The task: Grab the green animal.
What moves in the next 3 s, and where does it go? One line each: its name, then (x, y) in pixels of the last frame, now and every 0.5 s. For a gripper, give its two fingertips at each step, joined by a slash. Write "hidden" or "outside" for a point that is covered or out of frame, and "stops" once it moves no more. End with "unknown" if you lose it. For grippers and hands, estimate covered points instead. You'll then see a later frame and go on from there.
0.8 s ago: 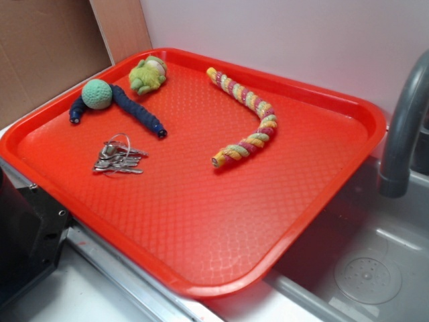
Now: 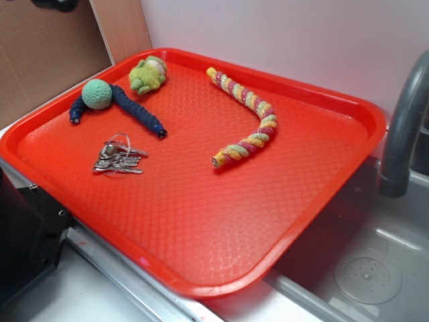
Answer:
green plush animal: (147, 75) (147, 75) (147, 75) (147, 75) (145, 74) (130, 57) (121, 47)
robot's right gripper: outside/(60, 5) (56, 22)/(105, 28) (96, 40)/(139, 46) (120, 63)/(160, 71) (135, 74)/(161, 79) (126, 67)/(149, 71) (110, 45)/(138, 48)

